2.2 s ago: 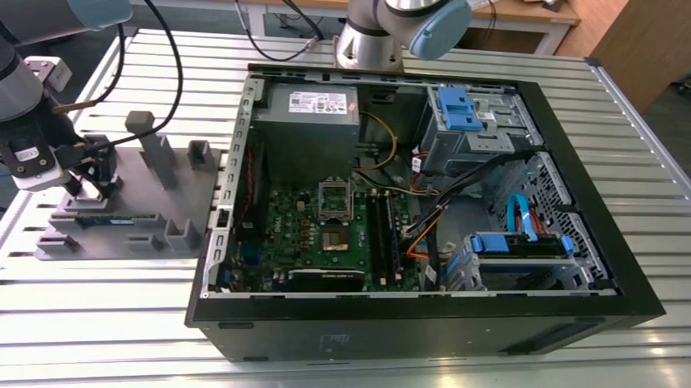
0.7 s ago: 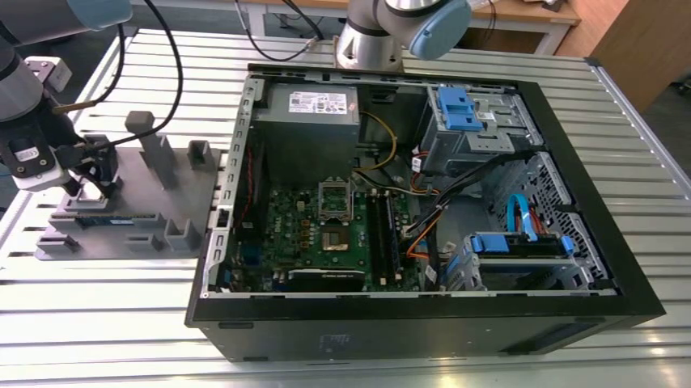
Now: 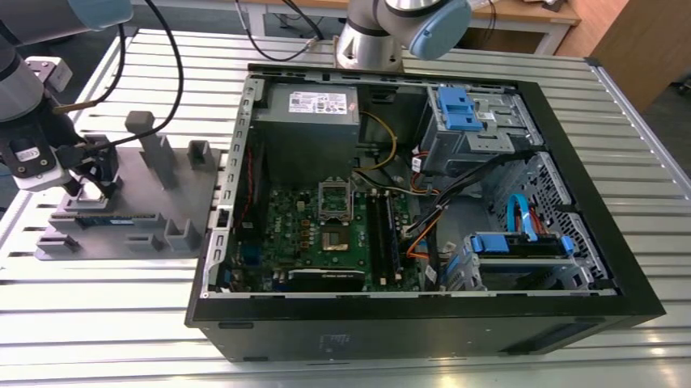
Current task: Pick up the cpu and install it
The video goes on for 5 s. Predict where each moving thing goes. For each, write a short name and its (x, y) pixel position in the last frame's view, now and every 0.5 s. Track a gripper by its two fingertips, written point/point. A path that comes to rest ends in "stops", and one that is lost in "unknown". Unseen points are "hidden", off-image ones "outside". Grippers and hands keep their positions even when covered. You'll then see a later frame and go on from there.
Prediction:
silver square CPU chip: (93, 192) (93, 192) (93, 192) (92, 191) (92, 191) (89, 188) (86, 185) (84, 183) stops

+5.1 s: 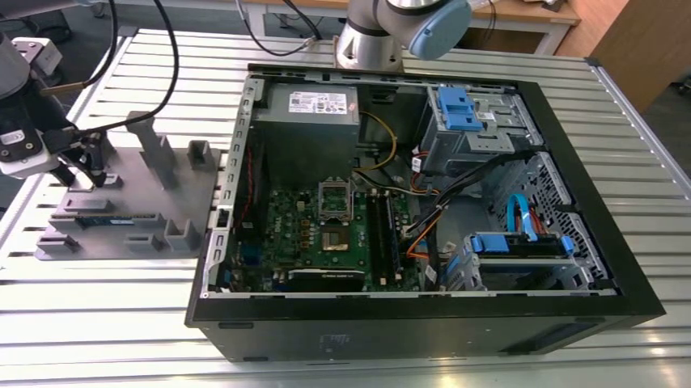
silver square CPU chip: (82, 181) (79, 177) (76, 173) (73, 169) (69, 164) (65, 160) (63, 157) (61, 154) (58, 151) stops
gripper: (110, 198)/(85, 198) (109, 196)/(83, 196) (105, 191)/(79, 192) (101, 187)/(74, 187) (98, 183)/(71, 183) (95, 178)/(67, 178) (93, 176)/(65, 177) (91, 174)/(63, 174) (89, 170)/(61, 171) stops

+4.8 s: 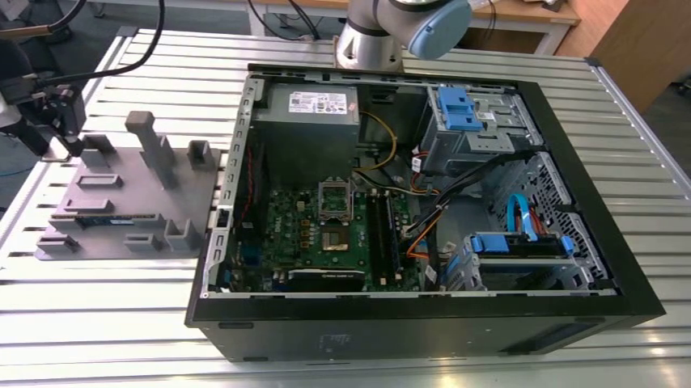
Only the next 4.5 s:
silver square CPU chip: (57, 150) (55, 146) (51, 142) (45, 137) (40, 130) (35, 124) (30, 118) (25, 113) (21, 107) (16, 101)
gripper: (89, 169)/(60, 170) (87, 167)/(58, 167) (83, 162)/(53, 162) (78, 156)/(48, 156) (74, 150)/(43, 150) (70, 144)/(39, 144) (65, 137)/(33, 137) (59, 130)/(26, 130) (56, 126)/(22, 126) (54, 123)/(20, 123)

